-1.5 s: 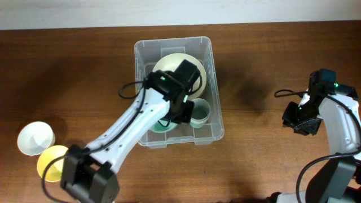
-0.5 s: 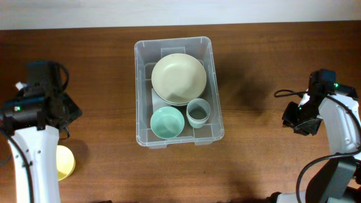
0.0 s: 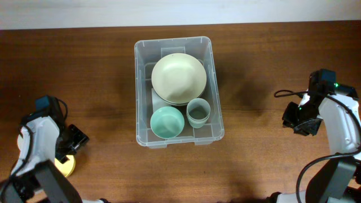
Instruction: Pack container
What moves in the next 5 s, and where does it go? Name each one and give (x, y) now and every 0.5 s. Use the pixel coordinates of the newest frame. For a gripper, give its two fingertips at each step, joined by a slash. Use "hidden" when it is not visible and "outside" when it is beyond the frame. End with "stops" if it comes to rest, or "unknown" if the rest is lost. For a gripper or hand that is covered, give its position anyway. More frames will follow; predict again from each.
yellow bowl: (56, 163) (93, 144) (129, 125) (160, 112) (167, 122) stops
white bowl: (36, 138) (36, 138) (36, 138) (36, 138) (36, 138) (36, 138) (77, 107) (120, 89) (167, 118) stops
robot's left gripper: (70, 160)/(84, 147) (83, 150)/(83, 150) (134, 82)/(134, 82) (170, 110)/(185, 112) (75, 94)/(98, 84) (42, 138)/(58, 123) (61, 131)/(61, 131) (150, 79)/(150, 79) (177, 115)/(183, 116) (105, 72)/(117, 68) (163, 86)/(163, 86)
robot's right gripper: (284, 126)/(292, 131) (284, 126)/(292, 131) (285, 126)/(293, 130) (285, 126)/(293, 131) (285, 126)/(293, 131) (285, 127)/(293, 131) (285, 127)/(293, 131) (285, 127)/(293, 131) (285, 127)/(293, 131) (280, 90)/(291, 94) (273, 91)/(285, 93)

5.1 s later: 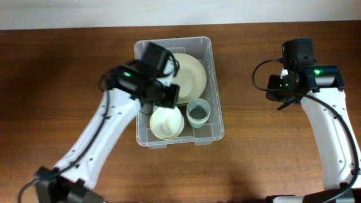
robot's left gripper: (170, 98)/(170, 98) (180, 117)/(180, 117) (180, 118)/(180, 118) (178, 120)/(178, 120) (94, 65)/(125, 61) (54, 82)/(84, 70) (52, 108)/(87, 98) (71, 151)/(102, 139) (74, 159)/(105, 147) stops
robot's right gripper: (274, 92)/(286, 94) (276, 94)/(288, 96) (276, 94)/(288, 96) (276, 96)/(288, 98) (264, 63)/(293, 67) (257, 61)/(287, 61) (267, 91)/(301, 94) (261, 126)/(292, 130) (261, 129)/(292, 133) (269, 133)/(301, 138) (272, 113)/(306, 117)

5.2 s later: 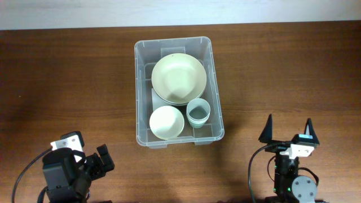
robot's left gripper: (74, 159)/(105, 147) (74, 159)/(105, 147) (74, 159)/(105, 147) (77, 148)/(108, 140) (91, 123)/(123, 126) (88, 129)/(119, 130) stops
robot's right gripper: (271, 115)/(305, 119) (258, 123)/(290, 123) stops

